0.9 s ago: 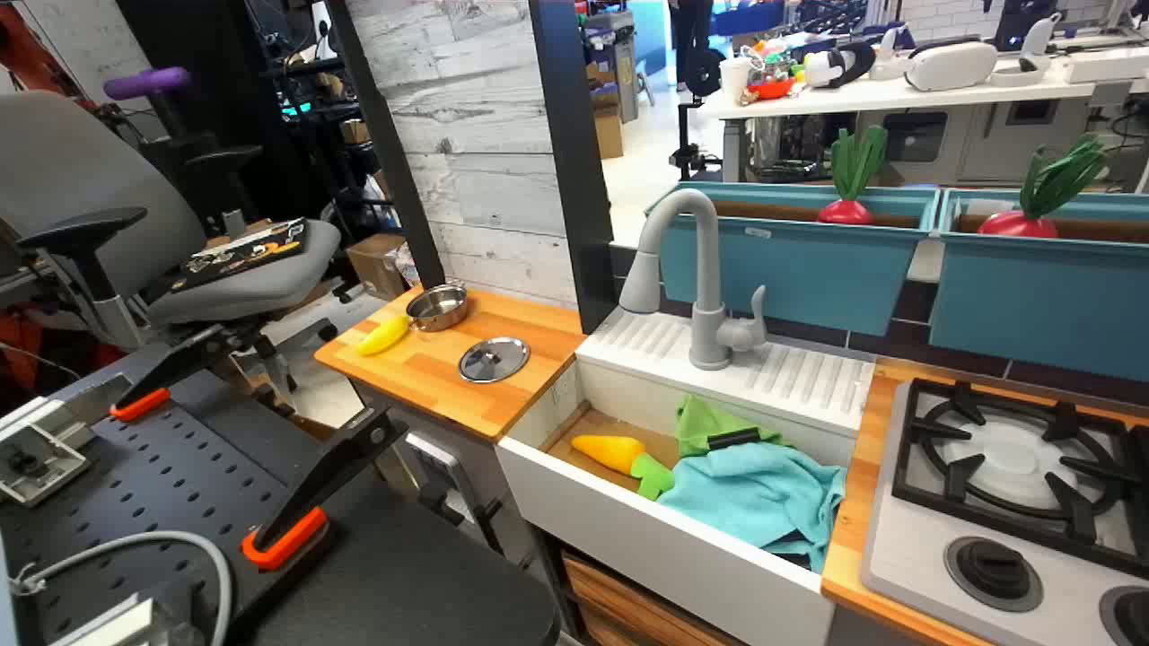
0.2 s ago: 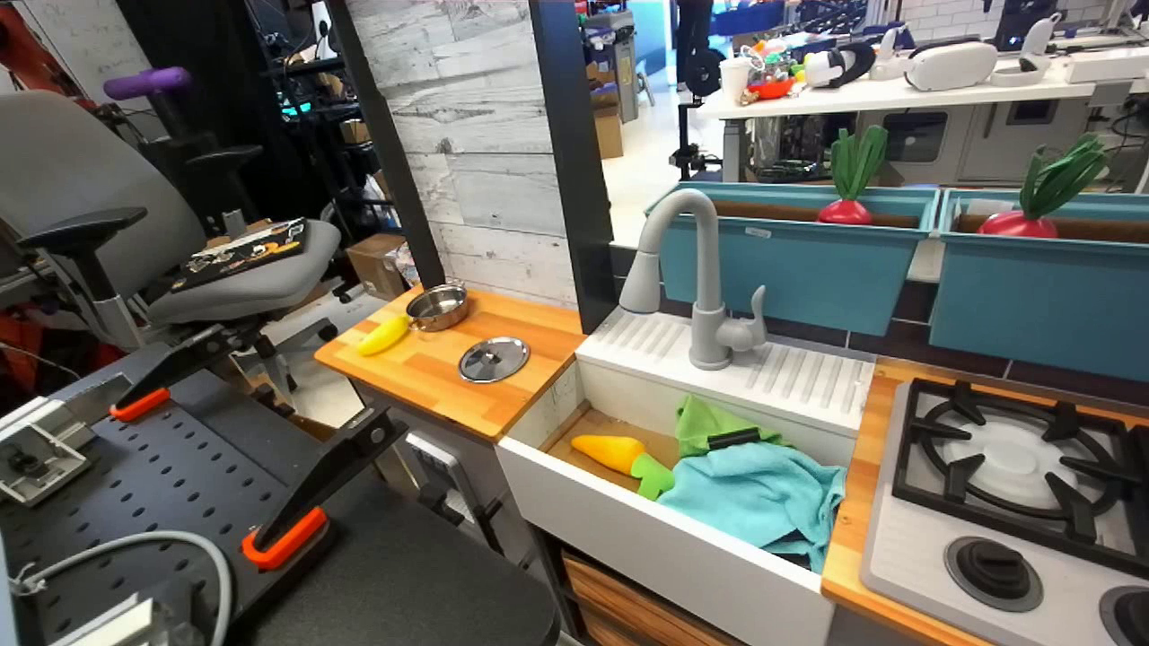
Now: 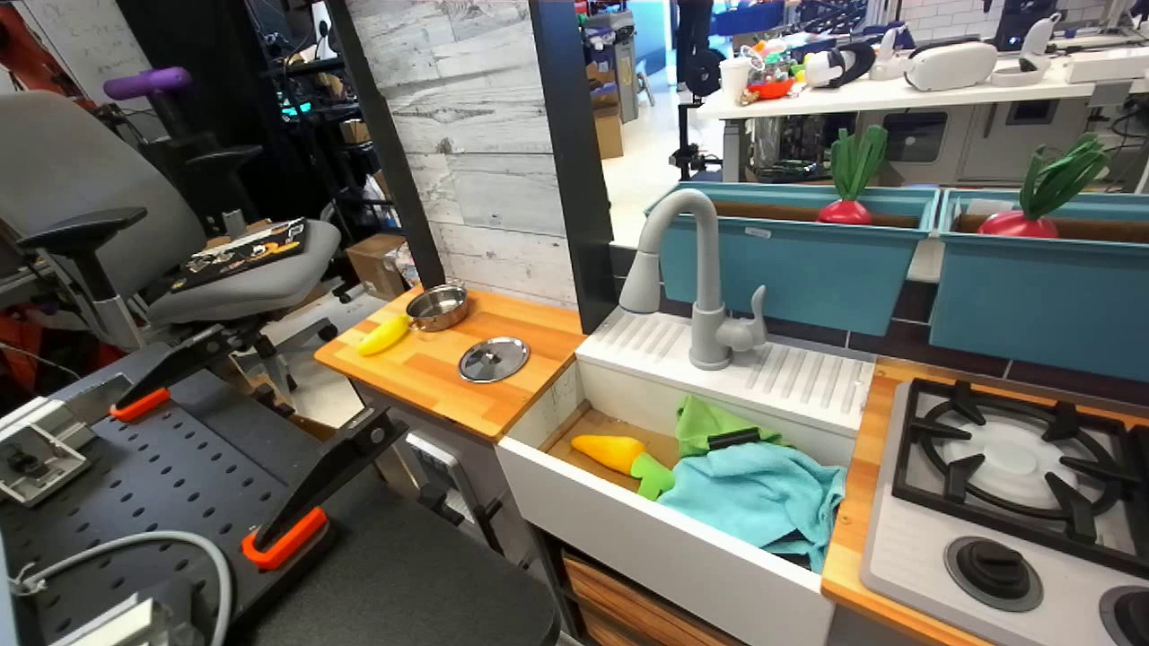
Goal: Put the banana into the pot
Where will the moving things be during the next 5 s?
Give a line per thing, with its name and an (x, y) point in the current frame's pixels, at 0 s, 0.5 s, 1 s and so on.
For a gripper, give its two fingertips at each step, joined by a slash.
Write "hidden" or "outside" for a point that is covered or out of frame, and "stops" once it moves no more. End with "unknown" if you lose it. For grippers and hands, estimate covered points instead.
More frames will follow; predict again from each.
gripper: outside outside outside (335, 36)/(252, 49) (338, 31)/(255, 44) (354, 107)/(273, 116) (386, 199)/(308, 207) (398, 268)/(329, 272) (417, 303)/(355, 304) (426, 313)/(368, 315) (426, 315)/(367, 316)

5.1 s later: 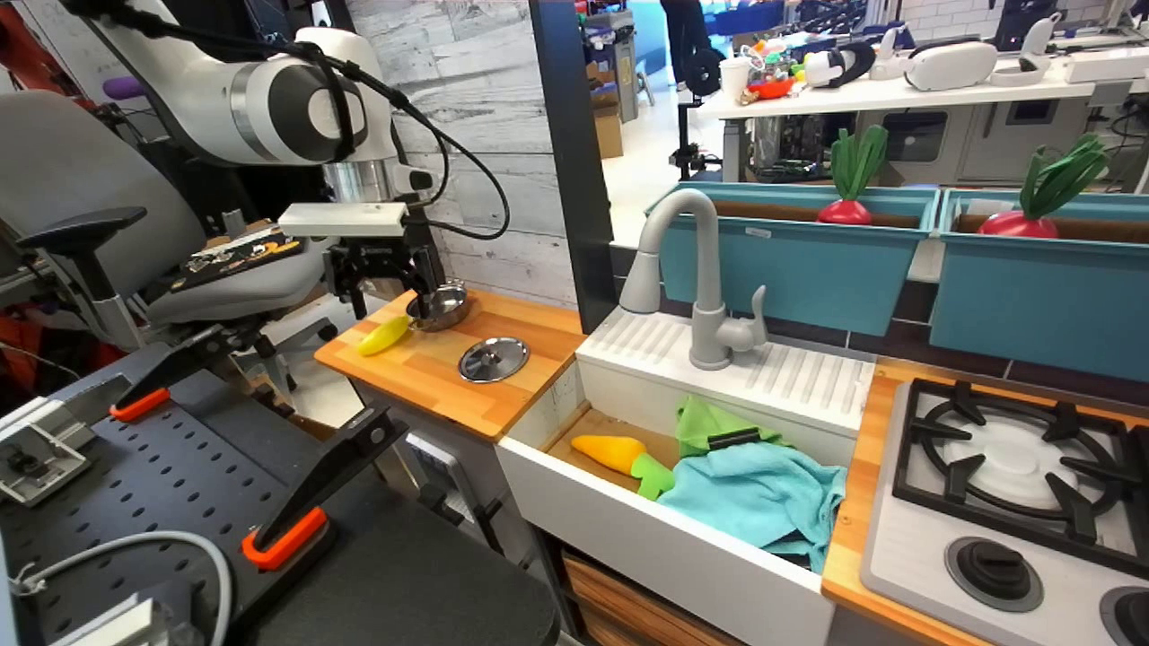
yellow toy banana: (382, 336) (382, 336) (382, 336) (373, 335) (364, 334) (361, 321) (374, 306) (400, 298) (426, 290) (431, 301) (437, 306)
gripper: (424, 317)/(366, 317) (401, 327)/(344, 324) (400, 335)/(351, 326) (390, 348)/(362, 342) (380, 344)/(366, 341) (367, 333)/(354, 330) (392, 301)/(379, 299) (419, 293)/(406, 291) (440, 293)/(427, 292) (443, 310)/(429, 309) (453, 313)/(415, 310)

